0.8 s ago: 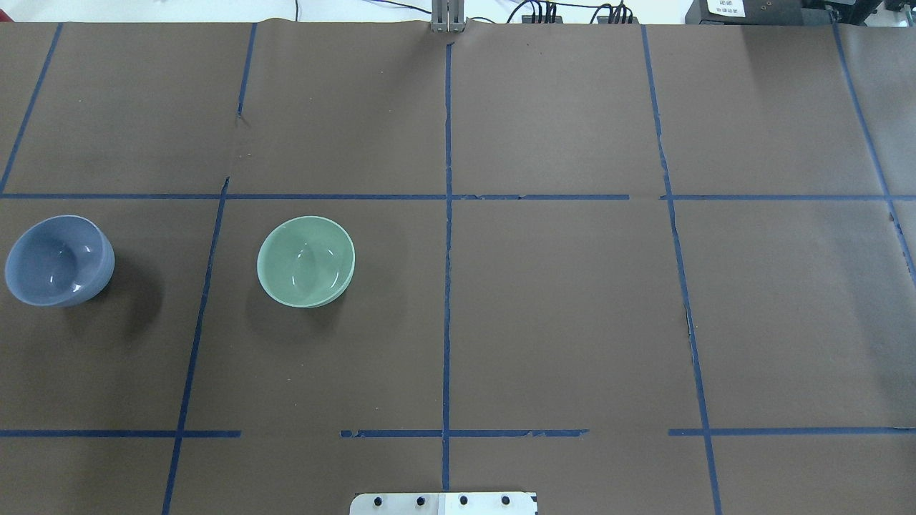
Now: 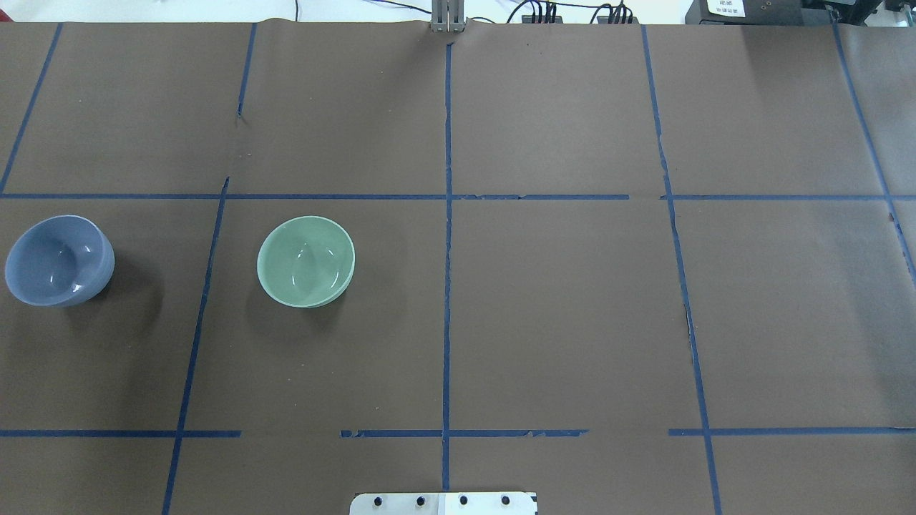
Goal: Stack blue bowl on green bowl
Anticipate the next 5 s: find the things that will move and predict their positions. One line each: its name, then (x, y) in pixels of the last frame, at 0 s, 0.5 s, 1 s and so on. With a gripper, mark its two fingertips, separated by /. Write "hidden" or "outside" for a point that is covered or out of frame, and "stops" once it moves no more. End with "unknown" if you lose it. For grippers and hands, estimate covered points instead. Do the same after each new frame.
blue bowl: (60, 262) (60, 262) (60, 262) (60, 262) (60, 262) (59, 264) (54, 252) (53, 194) (102, 159) (231, 212) (282, 239)
black robot gripper: outside outside (16, 221)/(0, 232) (40, 243)/(9, 257) (55, 259)/(14, 275) (40, 262)/(17, 272) (21, 250)/(11, 257) (9, 197)/(0, 205) (57, 170)/(47, 177) (194, 226)/(184, 233) (246, 253)/(236, 259)

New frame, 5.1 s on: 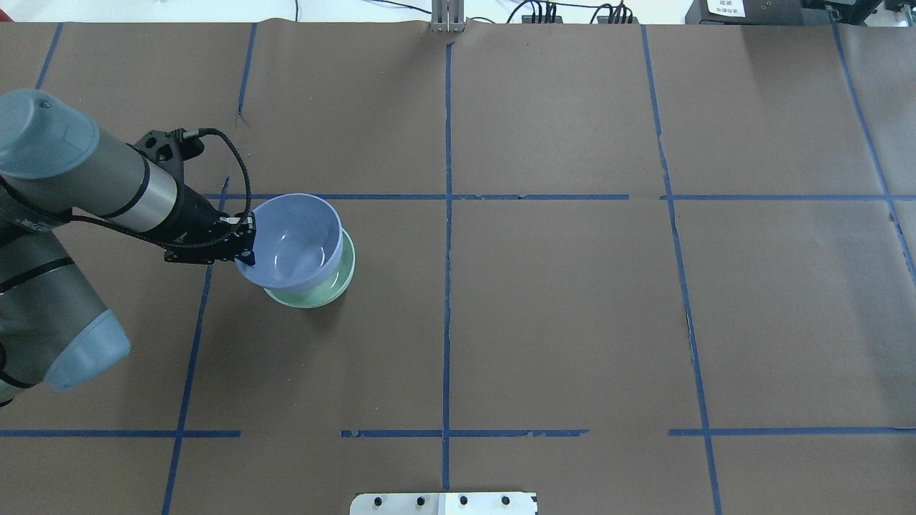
blue bowl: (289, 243) (298, 249) (303, 257) stops
black robot gripper: (253, 257)/(243, 263) (264, 259)/(249, 266) (275, 249)/(226, 267) (173, 212)/(125, 229) (72, 175)/(23, 192) outside outside outside outside outside outside

